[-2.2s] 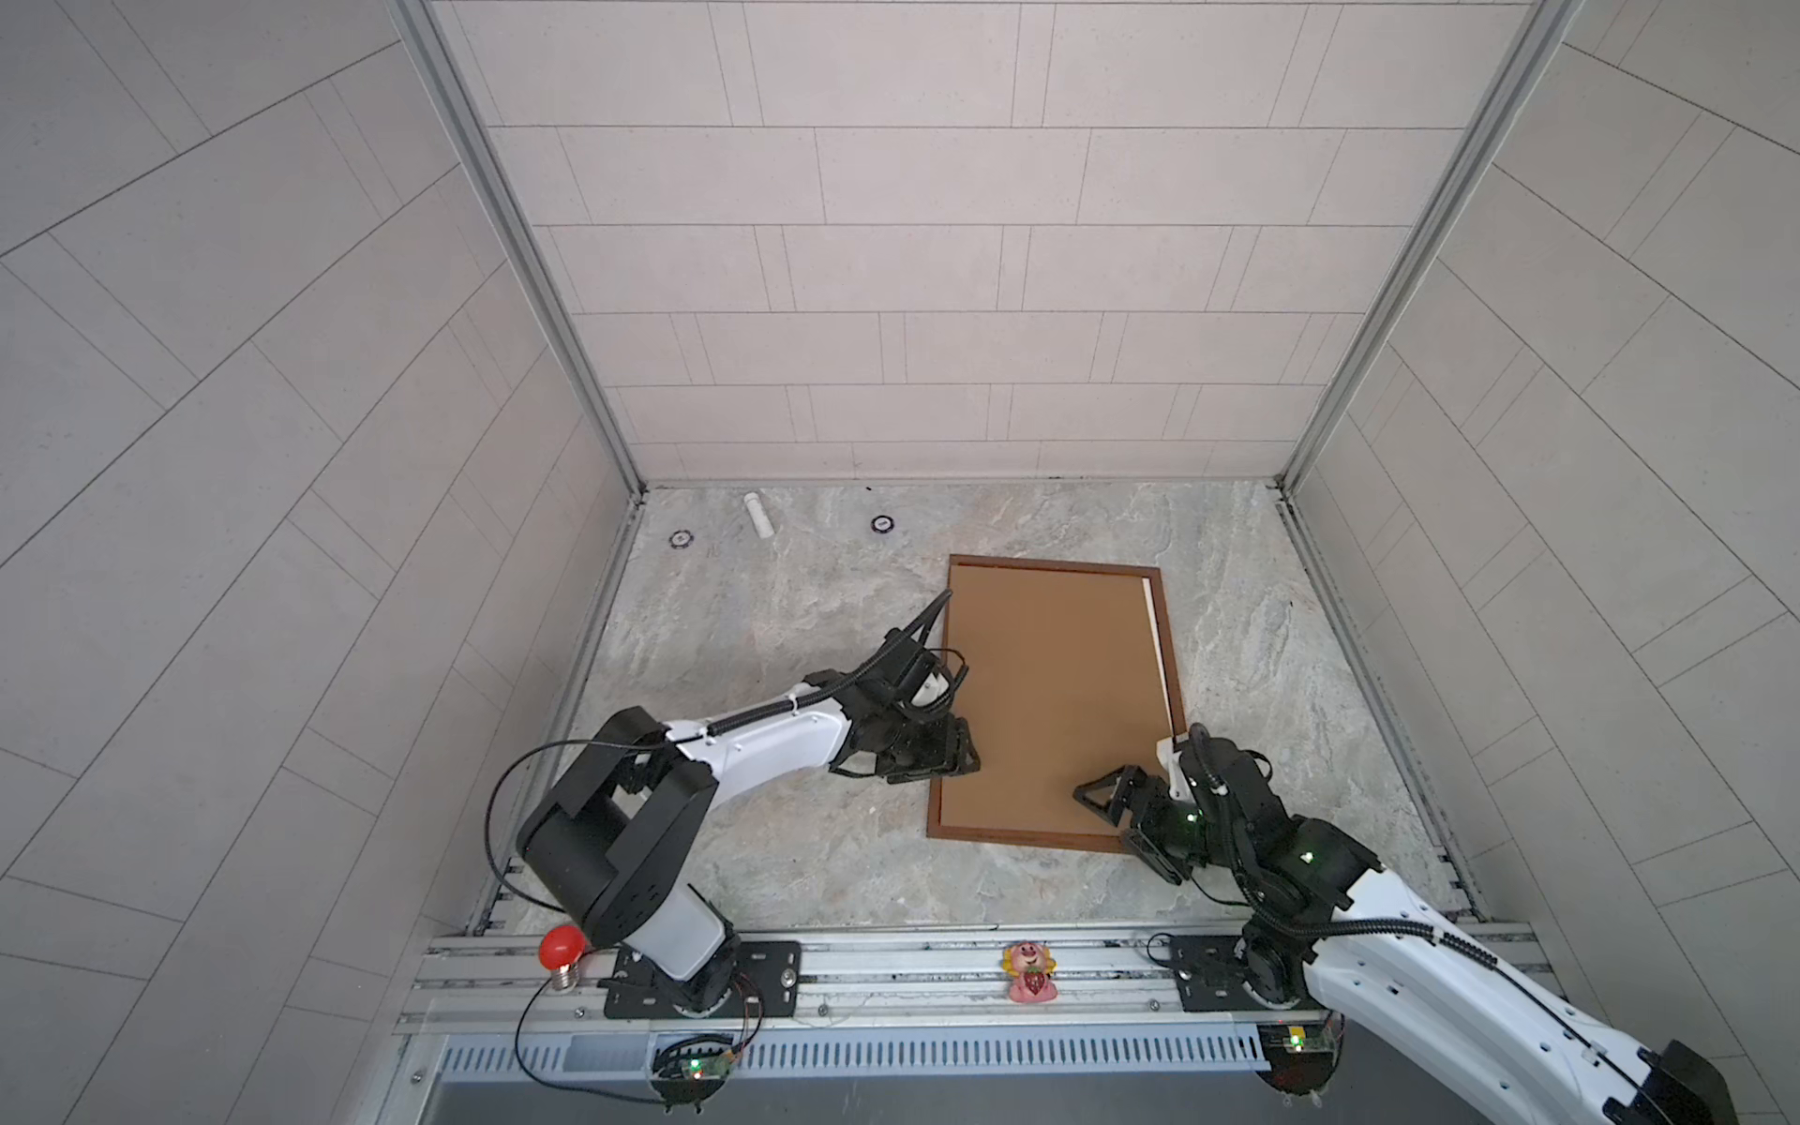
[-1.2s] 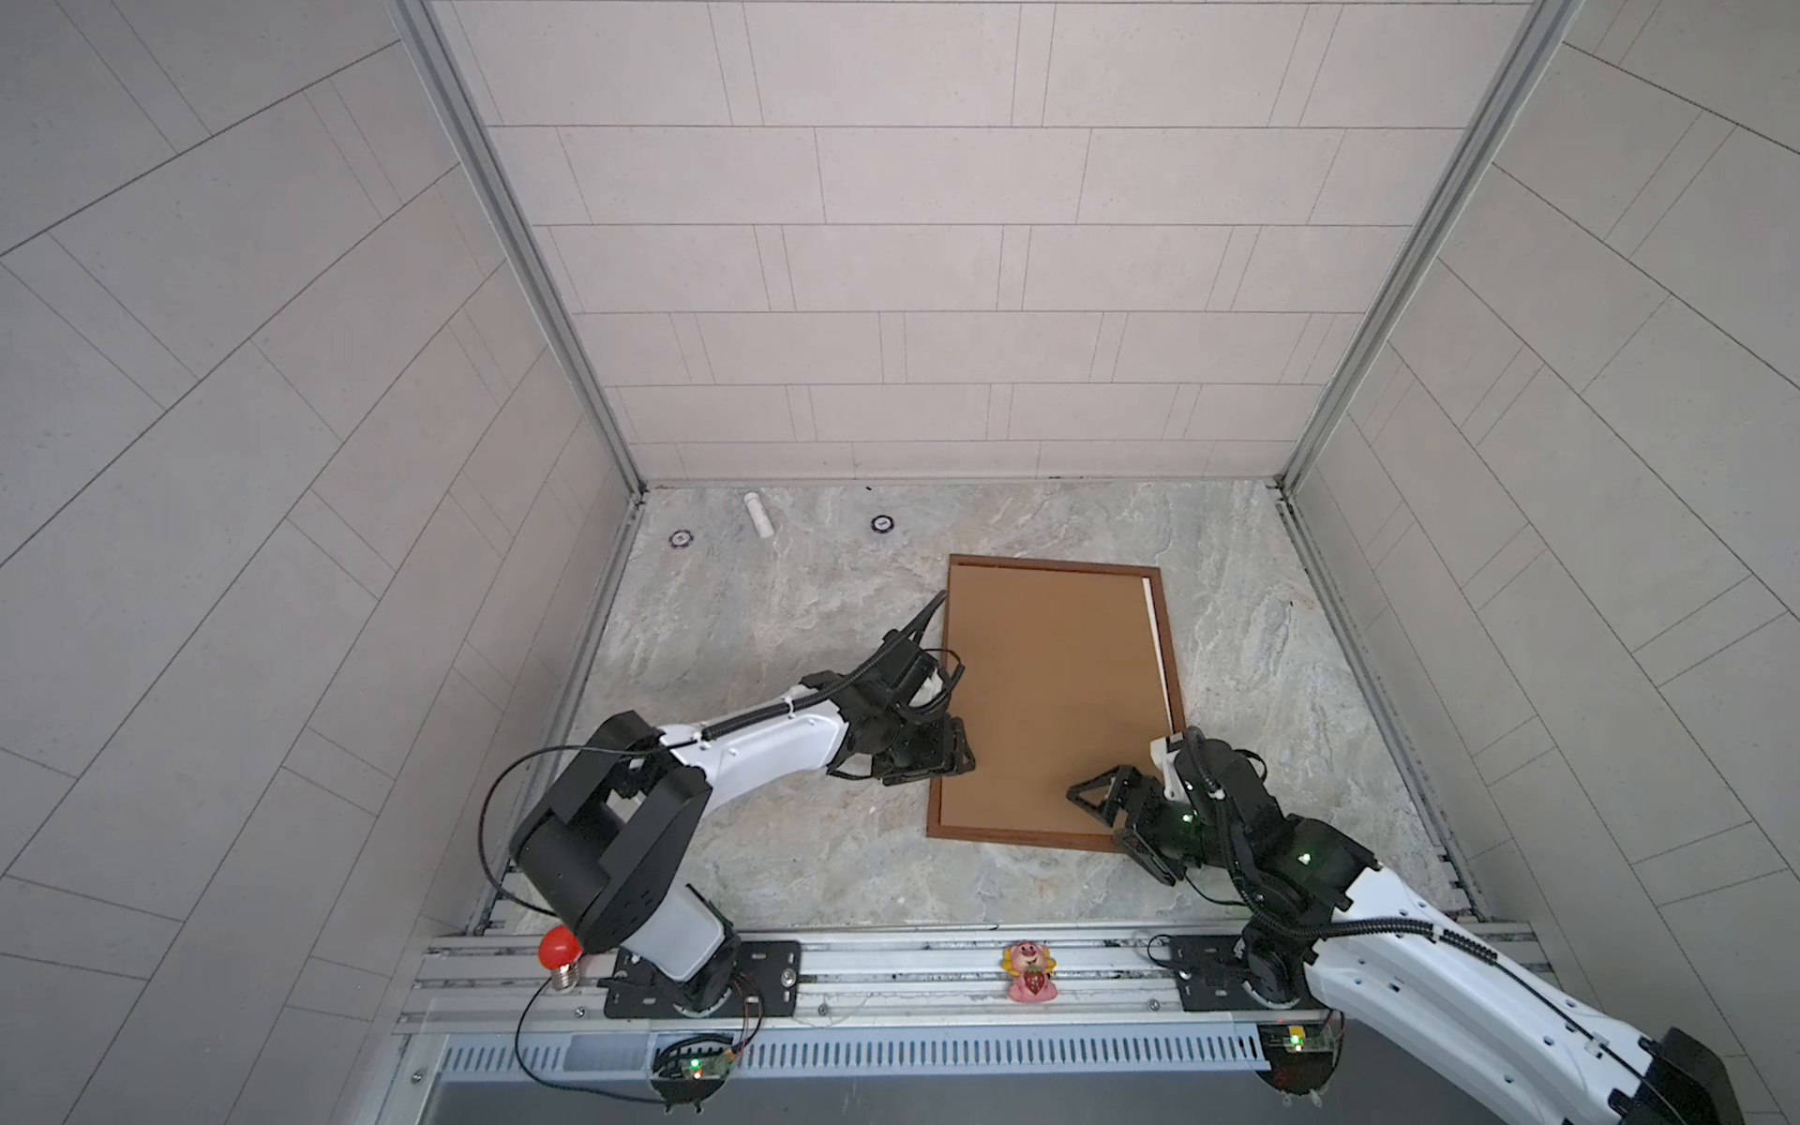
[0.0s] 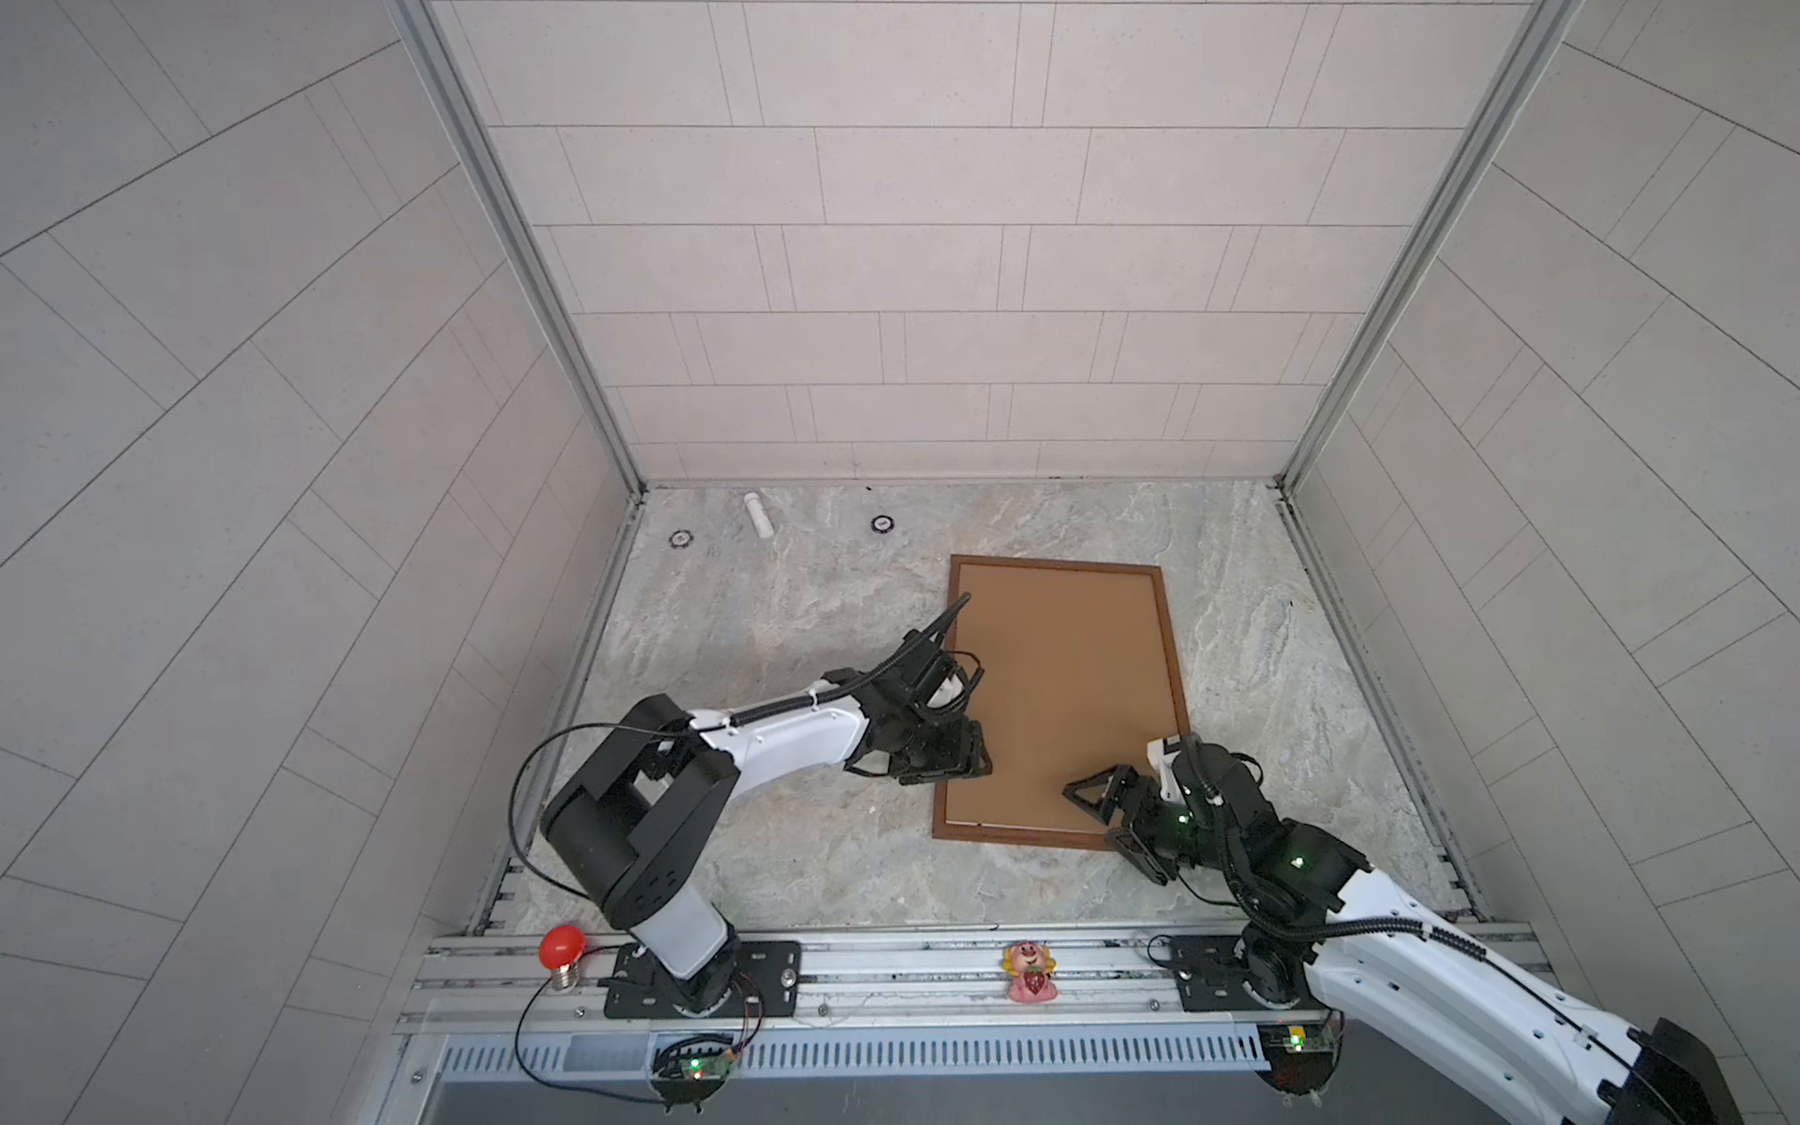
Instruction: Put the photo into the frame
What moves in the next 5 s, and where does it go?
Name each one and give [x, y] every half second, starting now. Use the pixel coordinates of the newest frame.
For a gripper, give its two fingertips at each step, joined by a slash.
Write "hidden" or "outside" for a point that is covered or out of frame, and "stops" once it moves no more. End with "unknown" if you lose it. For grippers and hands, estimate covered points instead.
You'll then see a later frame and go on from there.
brown wooden picture frame: [1063, 700] [1063, 700] [1063, 700] [1061, 700] [1054, 698] [1019, 708] [998, 720] stops
brown backing board: [1063, 697] [1063, 697] [1063, 697] [1061, 697] [1054, 695] [1019, 705] [998, 717] stops
left gripper: [987, 771]/[987, 762] [996, 755]/[996, 746] [973, 742]/[973, 733] [956, 718]/[956, 710] [942, 724]/[942, 716] [906, 746]/[906, 738] [887, 740]/[887, 731] [892, 718]/[892, 709] stops
right gripper: [1063, 793]/[1066, 785] [1073, 776]/[1076, 768] [1118, 714]/[1123, 705] [1144, 691]/[1147, 683] [1126, 704]/[1129, 695] [1095, 719]/[1097, 710] [1086, 697]/[1088, 688] [1095, 636]/[1095, 628] stops

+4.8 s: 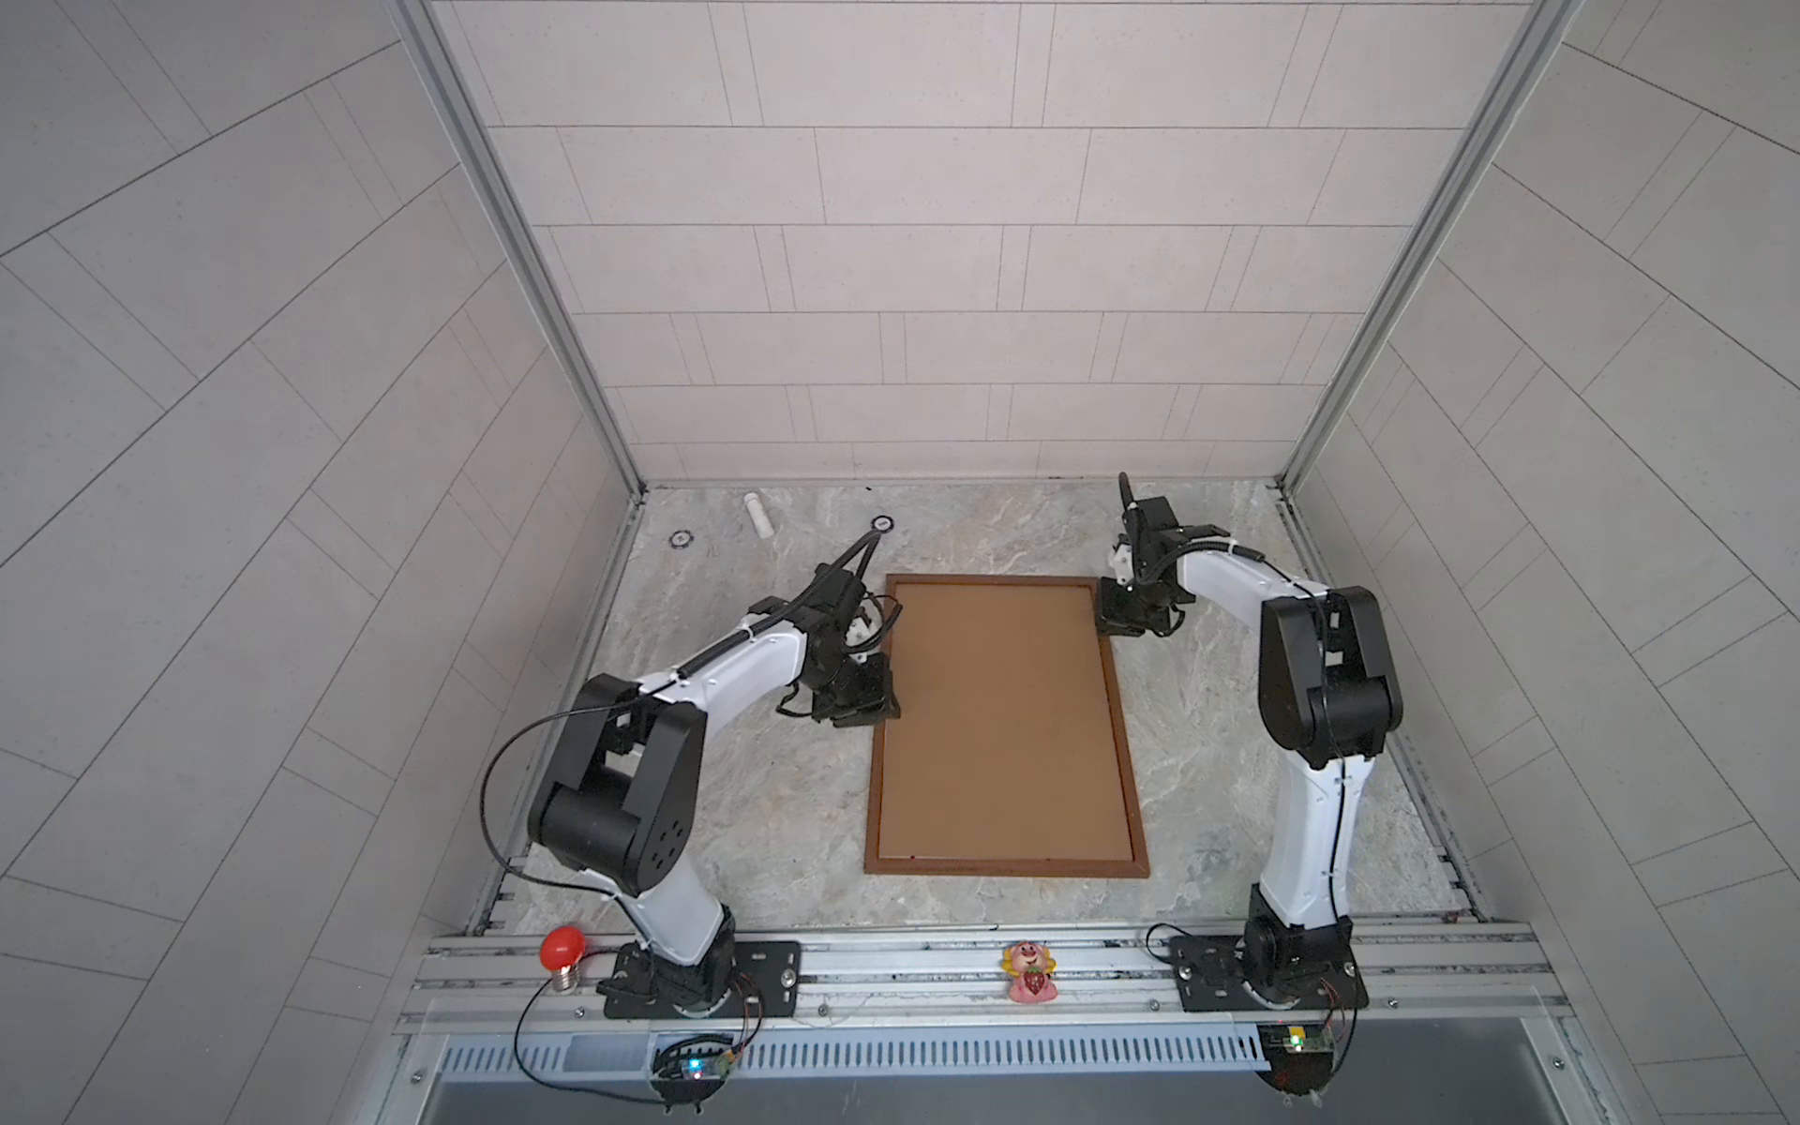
left gripper: [897, 717]/[897, 709] [894, 717]/[894, 709] [892, 720]/[892, 712] [892, 715]/[892, 707] [907, 800]/[910, 791] [909, 861]/[915, 855] [913, 861]/[919, 855] [917, 861]/[922, 855] [919, 856]/[925, 850] [923, 854]/[929, 848] [928, 841]/[933, 835]
right gripper: [1100, 633]/[1100, 624] [1088, 633]/[1088, 624] [1088, 633]/[1088, 624] [1096, 612]/[1096, 603] [1086, 686]/[1086, 678] [1085, 717]/[1085, 709] stops

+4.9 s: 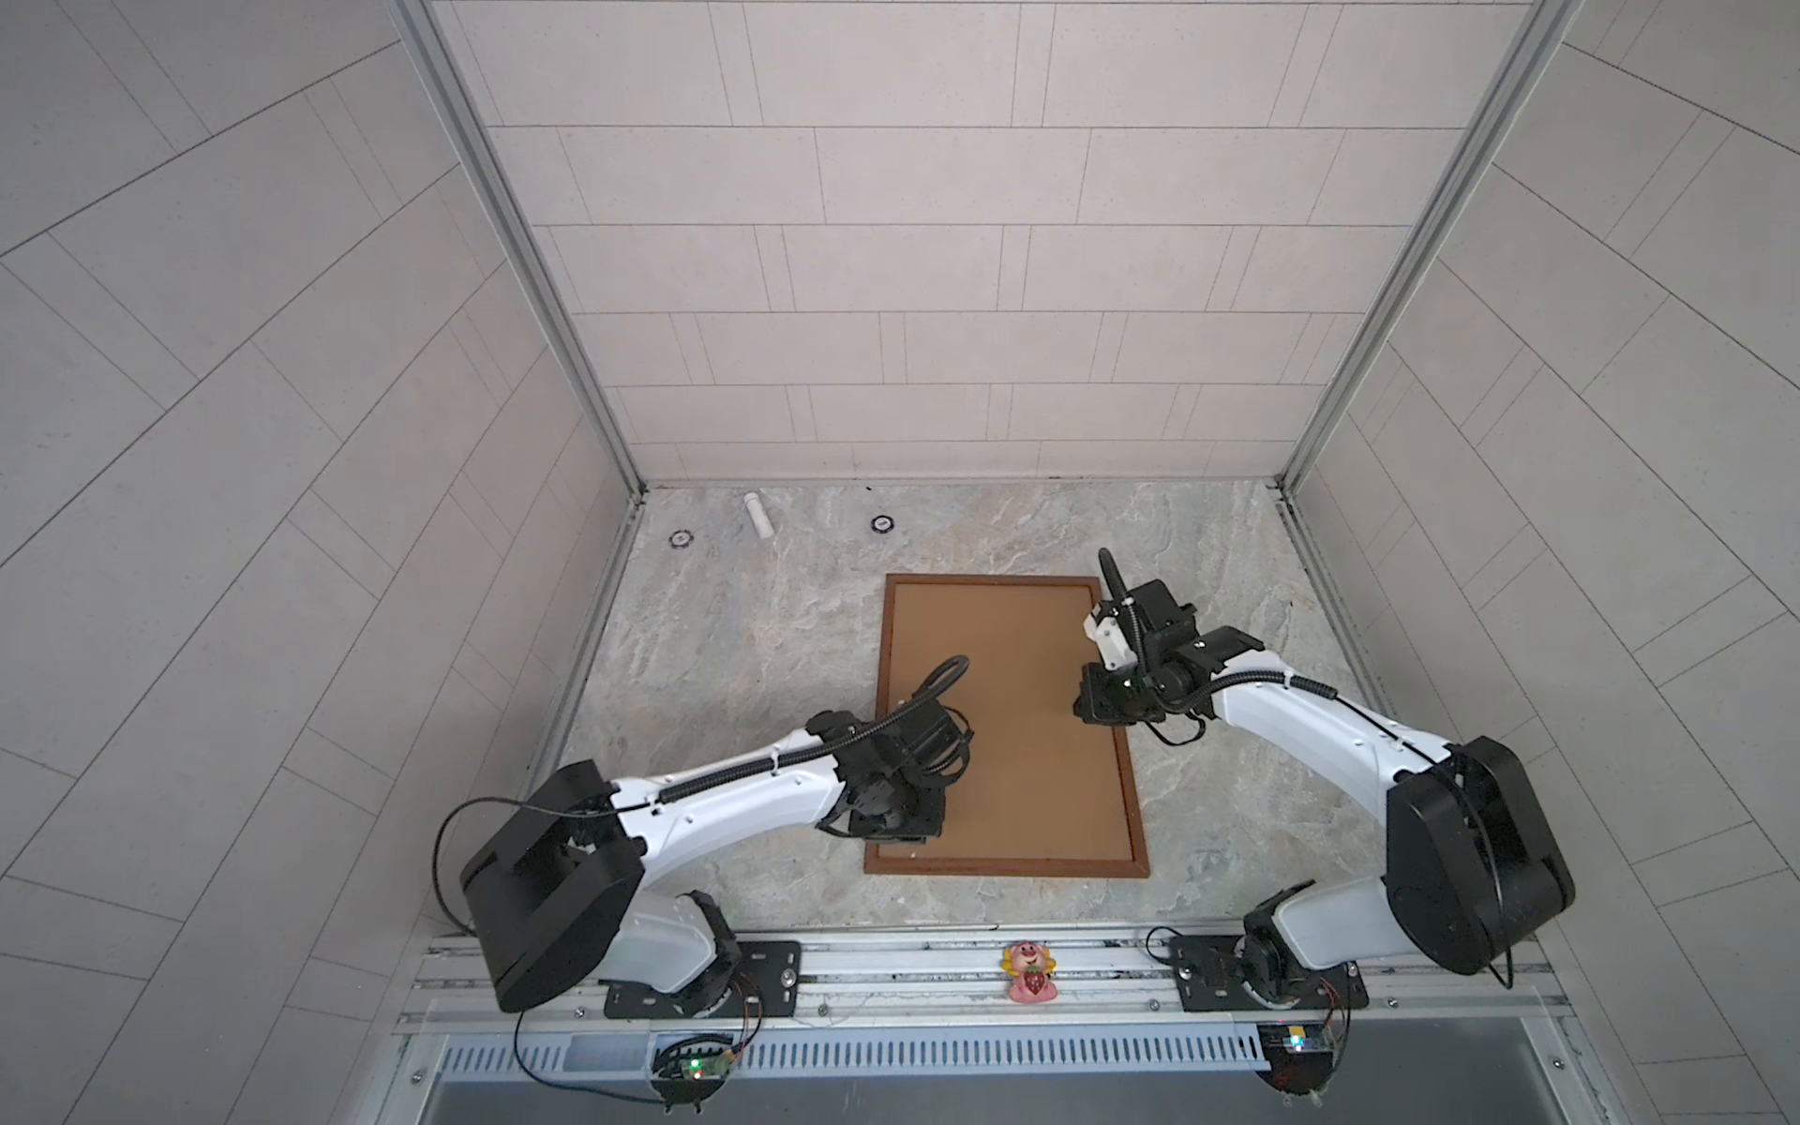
right gripper: [1074, 714]/[1074, 706] [1081, 719]/[1081, 711] [1083, 722]/[1083, 714] [1105, 752]/[1105, 744] [1138, 806]/[1138, 798] [1131, 813]/[1131, 805] [1120, 816]/[1120, 807] [1111, 816]/[1111, 807] [1114, 807]/[1114, 799] [1111, 830]/[1108, 821] [1073, 868]/[1068, 861]

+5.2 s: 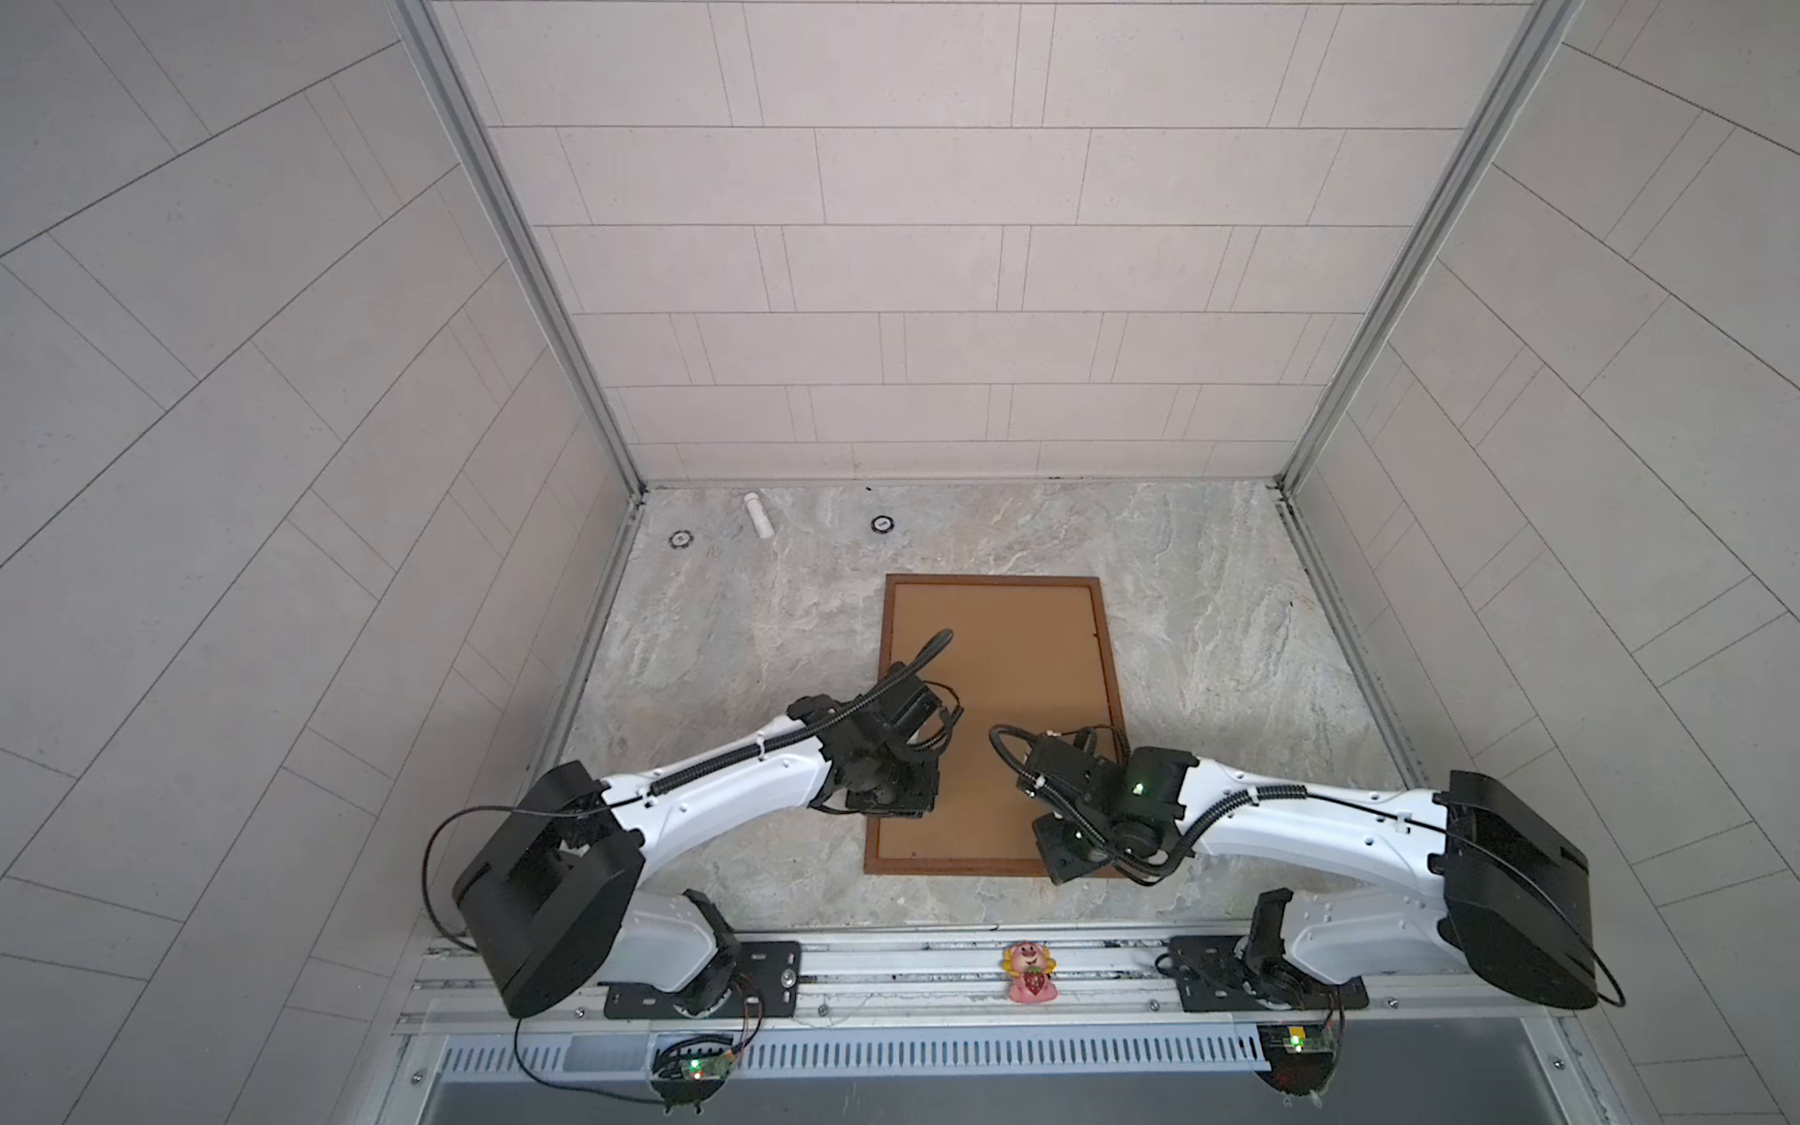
left gripper: [922, 816]/[928, 810] [922, 816]/[928, 810] [922, 816]/[928, 810] [922, 816]/[928, 810] [917, 793]/[922, 787] [886, 709]/[886, 700] [892, 706]/[892, 697] [894, 712]/[894, 703] [892, 716]/[892, 708] [881, 731]/[881, 722] [873, 709]/[875, 701]
right gripper: [1057, 883]/[1052, 877] [1052, 883]/[1046, 877] [1049, 880]/[1043, 875] [1046, 877]/[1041, 872] [1043, 847]/[1038, 841] [1102, 734]/[1102, 726] [1088, 709]/[1088, 700] [1086, 709]/[1088, 700] [1100, 723]/[1100, 714] [1095, 739]/[1097, 731] [1093, 723]/[1096, 714]

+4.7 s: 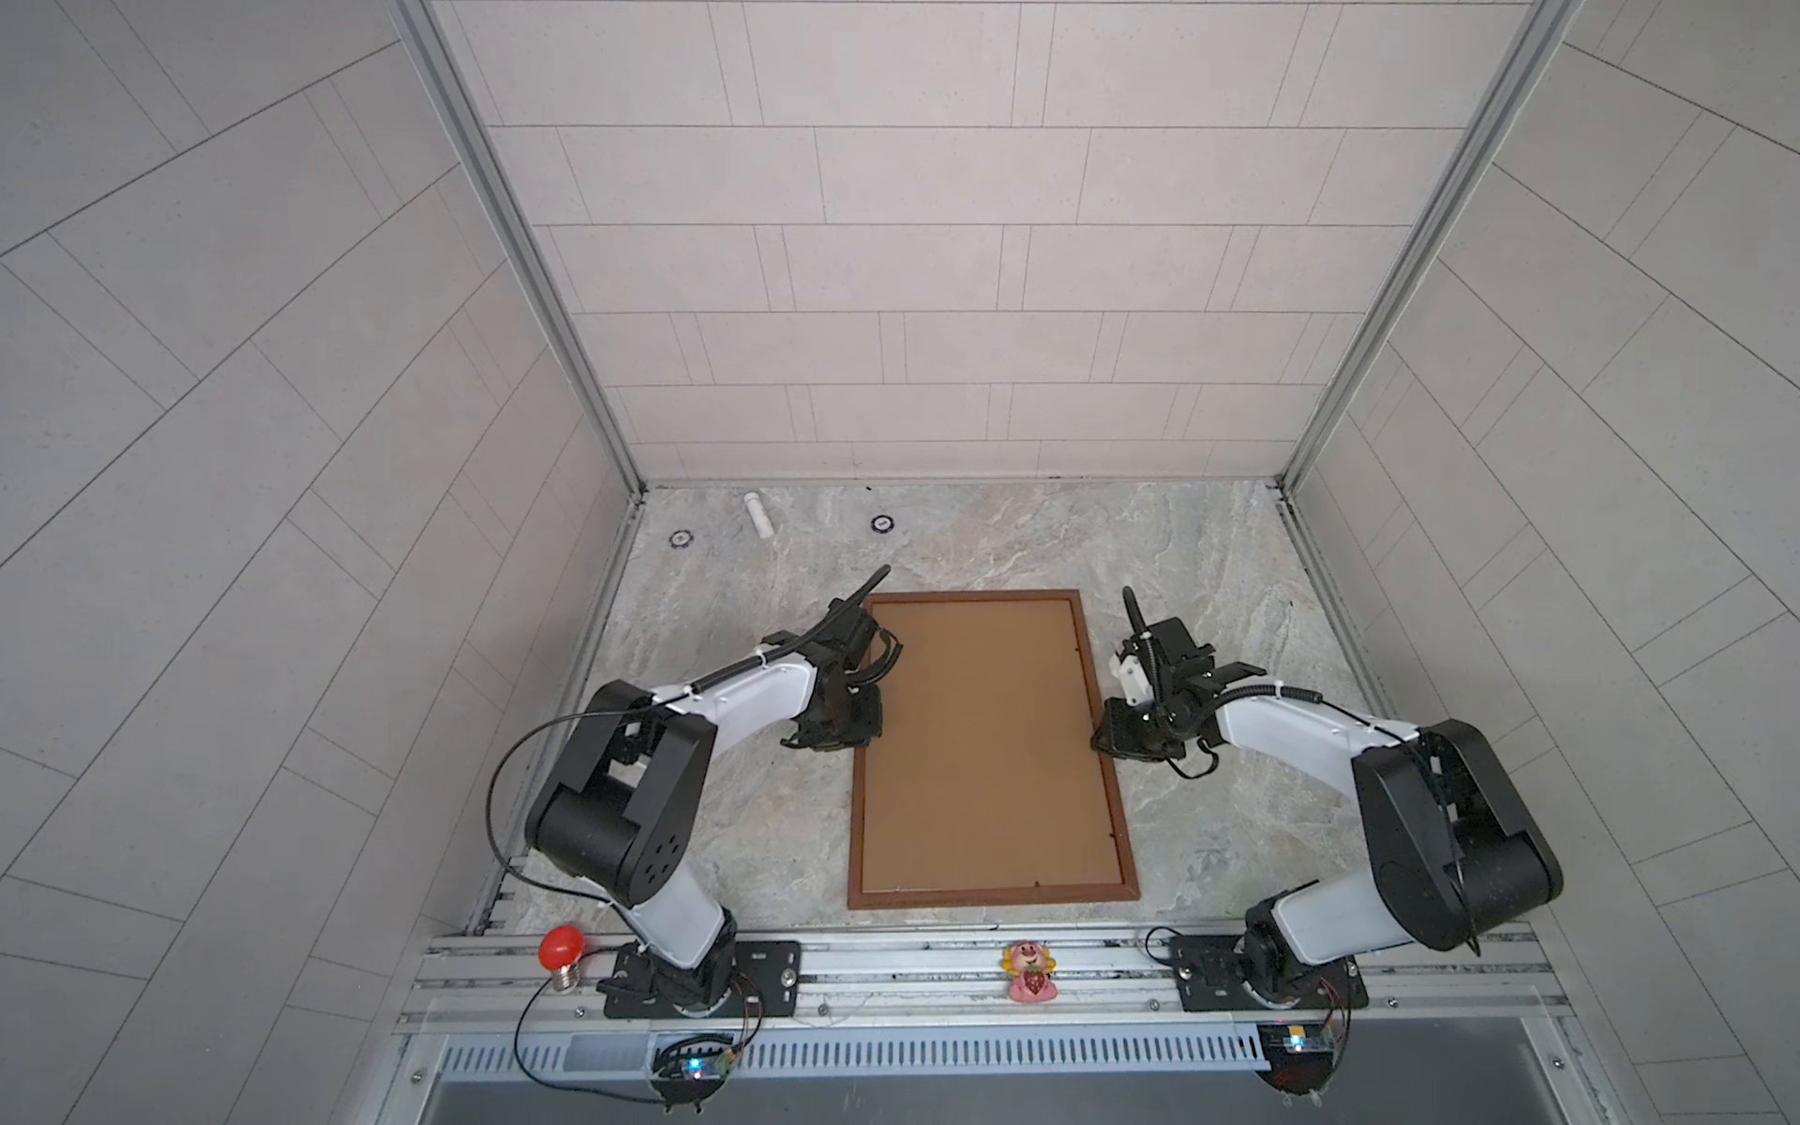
left gripper: [875, 740]/[875, 731] [872, 689]/[875, 681] [893, 679]/[897, 672] [907, 687]/[912, 681] [911, 708]/[916, 702] stops
right gripper: [1091, 748]/[1094, 740] [1094, 706]/[1097, 697] [1043, 639]/[1046, 631] [1001, 598]/[1003, 590] [985, 601]/[985, 592] stops

